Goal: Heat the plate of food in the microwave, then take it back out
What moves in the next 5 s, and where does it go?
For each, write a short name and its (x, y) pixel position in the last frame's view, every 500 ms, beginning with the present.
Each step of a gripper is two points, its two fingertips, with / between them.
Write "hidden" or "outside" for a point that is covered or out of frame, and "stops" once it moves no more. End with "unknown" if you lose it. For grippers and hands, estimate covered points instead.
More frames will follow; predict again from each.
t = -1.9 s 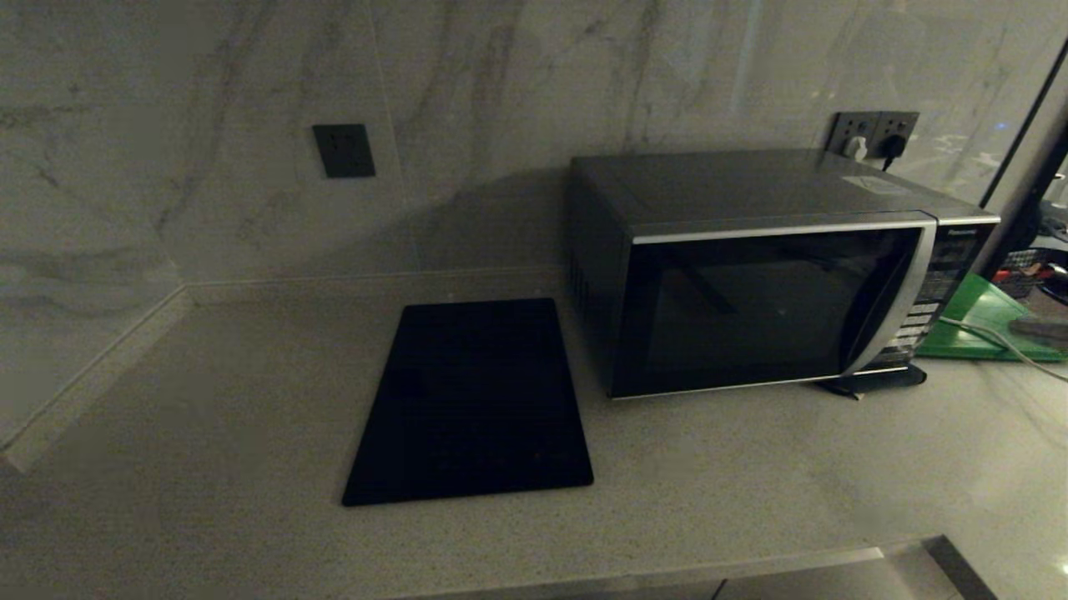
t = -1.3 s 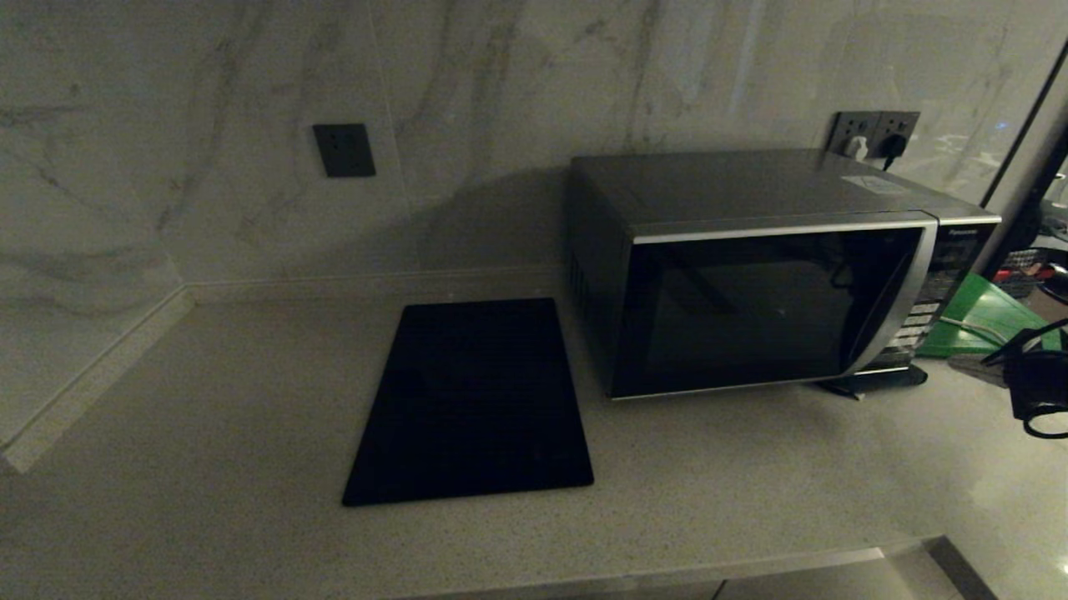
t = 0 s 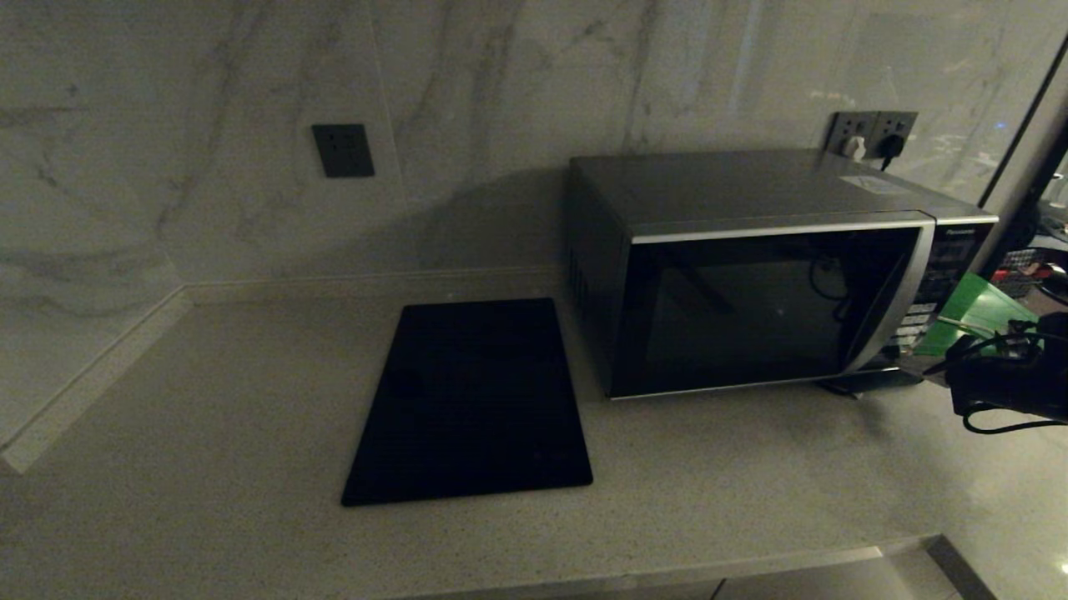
robot's right gripper: (880, 350)/(880, 351) (875, 346)/(875, 347) (869, 340)/(869, 342) (881, 339)/(882, 340) (1000, 299)/(1000, 300) outside outside outside outside outside outside

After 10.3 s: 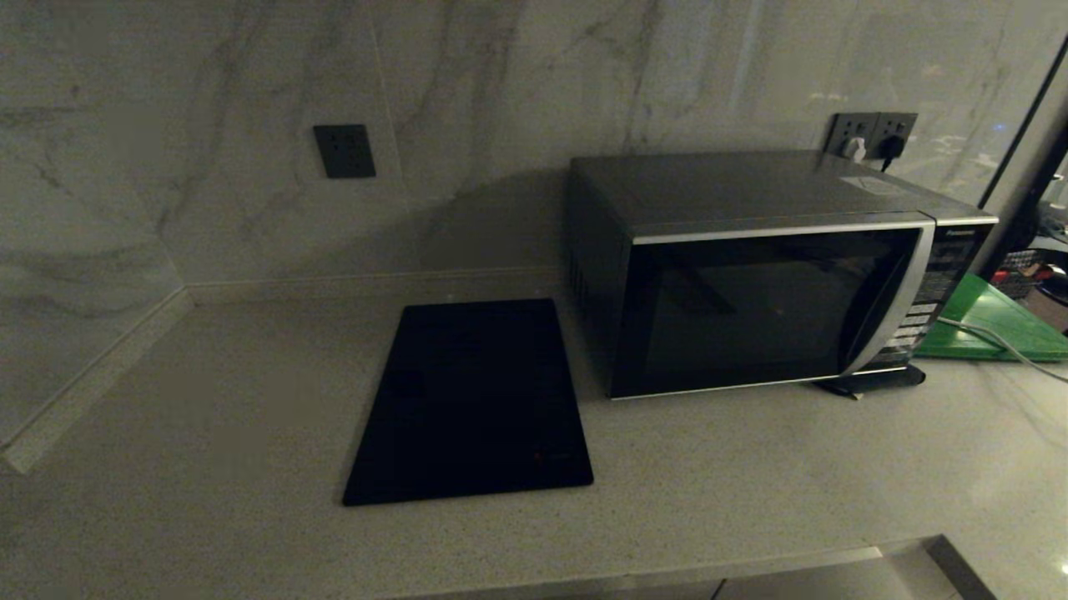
robot's right gripper: outside outside (1024, 246)/outside (965, 280)/(1062, 298) (916, 287)/(1012, 302) (882, 286)/(972, 301) (863, 287)/(948, 301) (855, 294)/(940, 307) (870, 295)/(957, 308) (880, 297)/(969, 311) (874, 302)/(950, 314)

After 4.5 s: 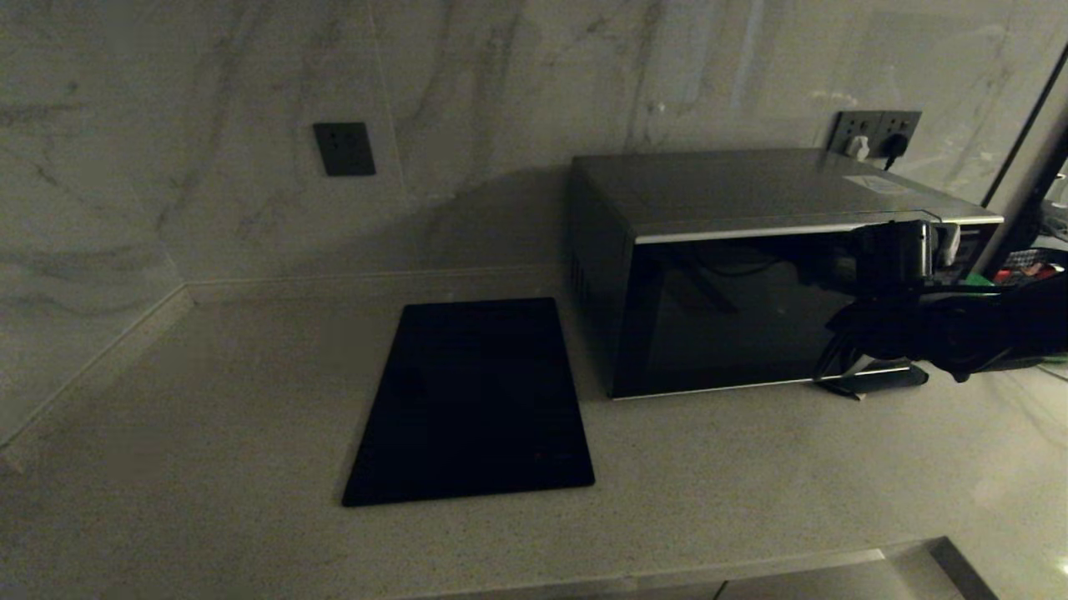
robot's right gripper: (879, 298)/(968, 312) (875, 302)/(947, 313) (896, 303)/(911, 306) (903, 301)/(913, 303) (913, 301)/(923, 303) (913, 301)/(923, 302) (884, 296)/(934, 304) (886, 272)/(974, 285) (1028, 179)/outside outside outside

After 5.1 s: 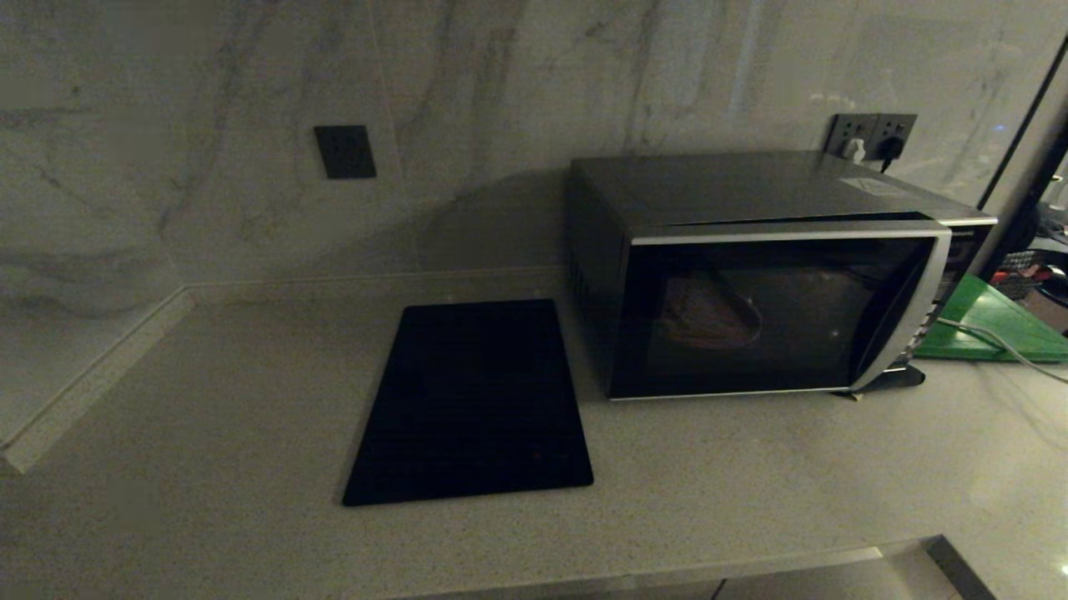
microwave door: (771, 313) (771, 313) (771, 313) (771, 313) (771, 313) (775, 317) (785, 324) (794, 330) (802, 335) stops
robot's right gripper: outside (1040, 88)/(1042, 89) (1026, 234)/(1028, 234) (984, 190)/(986, 191) (925, 190)/(927, 191) (908, 207)/(910, 208) (909, 216)/(911, 216) (931, 263)/(933, 264) (961, 227)/(963, 227) (974, 196)/(976, 197) (936, 230)/(938, 230)

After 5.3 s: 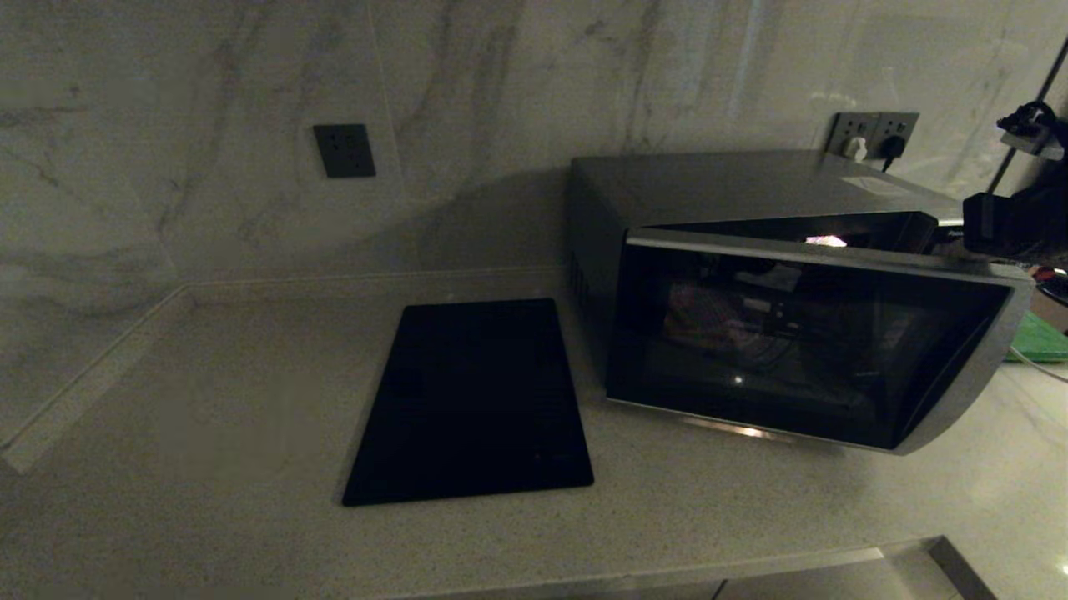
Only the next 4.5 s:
microwave door: (809, 340) (832, 391) (826, 432) (786, 455) (728, 469) (719, 475) (723, 475) (710, 475) stops
robot's right gripper: (925, 252)/(927, 253) (961, 294)/(963, 294) (989, 307)/(990, 307) (977, 342)/(979, 342) (916, 360)/(918, 359) (908, 330)/(910, 330) (857, 281)/(859, 282) (774, 276)/(811, 304) (758, 290)/(803, 329) (736, 288)/(779, 334)

